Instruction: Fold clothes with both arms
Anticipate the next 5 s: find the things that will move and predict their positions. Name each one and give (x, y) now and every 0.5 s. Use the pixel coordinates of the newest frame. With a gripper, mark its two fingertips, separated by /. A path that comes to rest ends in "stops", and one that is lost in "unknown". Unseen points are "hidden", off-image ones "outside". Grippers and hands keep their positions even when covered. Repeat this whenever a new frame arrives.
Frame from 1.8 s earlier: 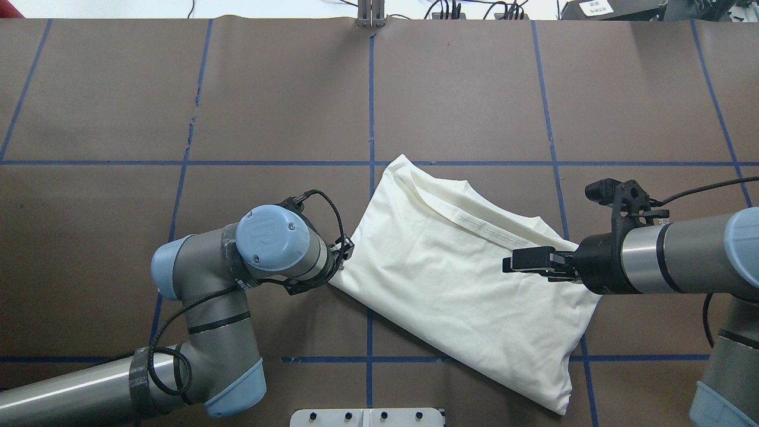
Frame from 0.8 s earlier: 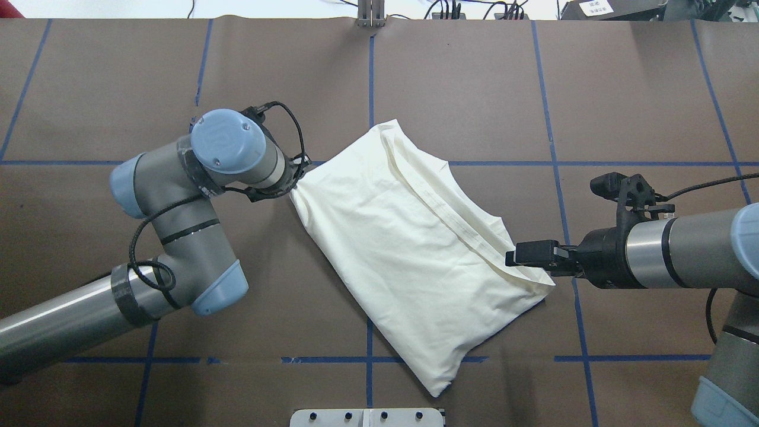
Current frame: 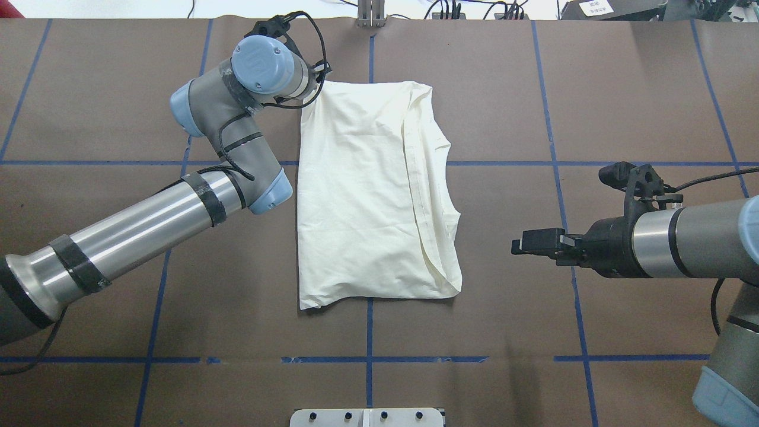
robot's left gripper: (309, 87)/(311, 86) (277, 67)/(301, 54) (244, 80)/(285, 66) (246, 161)/(295, 149) (241, 195)/(292, 185) (240, 198)/(290, 187) (241, 198)/(291, 187) (245, 200)/(295, 189) (255, 204)/(305, 191) stops
robot's right gripper: (513, 248)/(555, 258) (516, 246)/(558, 256) (501, 237)/(545, 246) (440, 240)/(488, 237) (404, 257)/(448, 248) (413, 262)/(456, 252) (424, 261)/(466, 250) (442, 253)/(484, 242) (473, 224)/(516, 212) (437, 181)/(479, 171) (413, 165)/(454, 155)

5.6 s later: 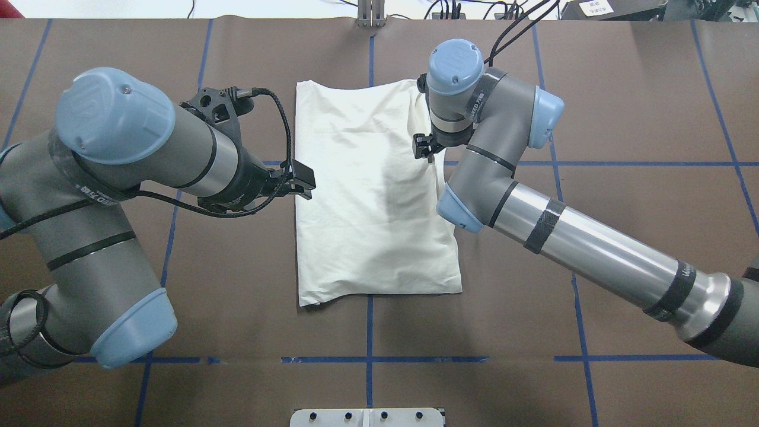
robot's left gripper: (257, 207)/(307, 194) (260, 207)/(311, 193) (295, 268)/(343, 247) (314, 313)/(356, 288) (304, 309)/(342, 287) (299, 306)/(334, 286) (296, 302)/(330, 282) (302, 296)/(324, 283) (314, 292)/(318, 290) (319, 288)/(321, 287) (320, 286)/(323, 285)
robot's right gripper: (432, 159)/(471, 150) (453, 131)/(493, 121) (428, 128)/(470, 123) (430, 140)/(474, 141) (427, 143)/(471, 146) (426, 145)/(470, 148) (424, 146)/(468, 149) (423, 147)/(467, 150) (423, 149)/(467, 152) (419, 184)/(463, 194) (425, 241)/(466, 262)

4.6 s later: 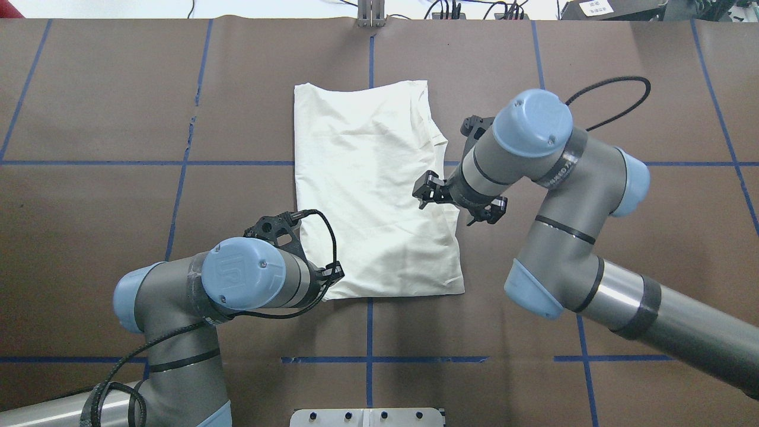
white shirt: (372, 193) (372, 193) (372, 193) (372, 193) (372, 193) (372, 193) (372, 193) (373, 197) (376, 218) (374, 252) (372, 237)
robot's left gripper: (319, 287)/(322, 286) (320, 286)/(323, 285) (320, 286)/(323, 285) (320, 287)/(323, 285) (321, 287)/(324, 285) (322, 286)/(324, 285) (321, 286)/(324, 285) (323, 287)/(325, 285) (328, 310)/(331, 309) (321, 349)/(324, 348) (320, 309)/(323, 308)
robot's right gripper: (423, 204)/(466, 218) (423, 253)/(463, 275) (420, 266)/(460, 288) (419, 266)/(458, 288) (421, 271)/(460, 292) (422, 270)/(457, 289) (435, 274)/(440, 277) (432, 272)/(434, 273) (439, 298)/(440, 299) (433, 327)/(434, 328) (432, 273)/(434, 274)

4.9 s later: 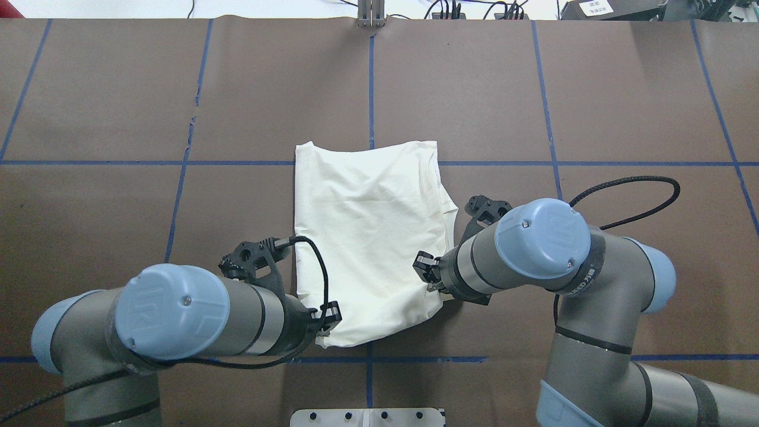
white shirt: (371, 242) (375, 214) (372, 202) (369, 190) (365, 182) (362, 174) (362, 174) (362, 174) (362, 177) (363, 183) (364, 188)
robot's left gripper: (322, 325)/(325, 324) (319, 215)/(322, 214) (316, 162)/(318, 161) (311, 141)/(314, 140) (300, 132)/(305, 129) (273, 123)/(310, 108) (291, 156)/(326, 139) (300, 176)/(334, 158) (289, 187)/(323, 169) (290, 196)/(324, 178) (302, 236)/(338, 220)
robot's right gripper: (431, 286)/(433, 287) (417, 200)/(419, 200) (408, 156)/(409, 157) (408, 141)/(420, 151) (415, 125)/(438, 142) (425, 106)/(459, 128) (431, 93)/(469, 114) stops

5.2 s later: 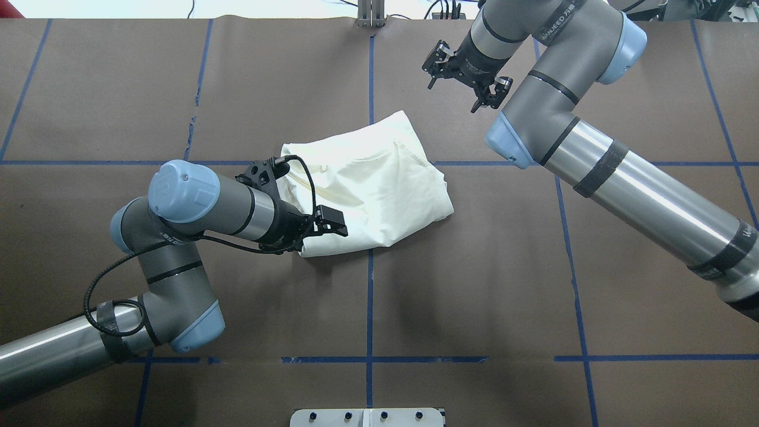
robot's left gripper: (309, 247)/(345, 232) (315, 254)/(350, 240) (298, 256)/(334, 241) (301, 257)/(333, 244) (326, 241)/(326, 241) (330, 237)/(330, 237) (329, 245)/(329, 245) (329, 262)/(329, 262) (327, 263)/(328, 263) (306, 240)/(331, 229) (232, 189)/(272, 176)

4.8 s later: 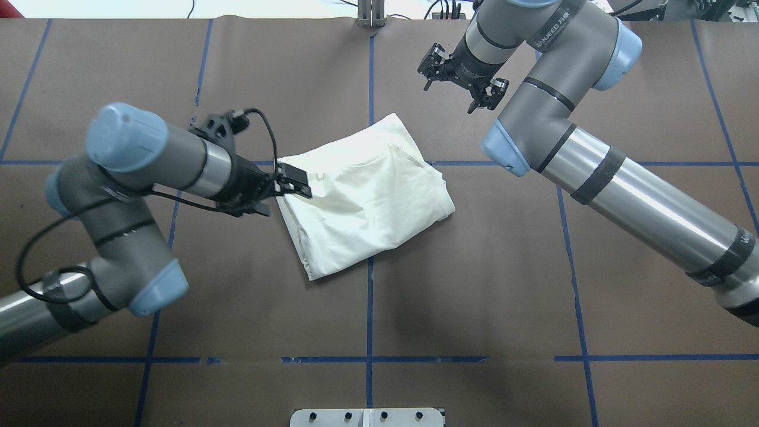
robot's left gripper: (271, 211)/(309, 195) (147, 156)/(192, 154) outside outside outside outside outside outside outside stops
robot's right gripper: (429, 89)/(469, 110) (470, 101)/(515, 110) (643, 99)/(693, 93) outside outside outside outside stops

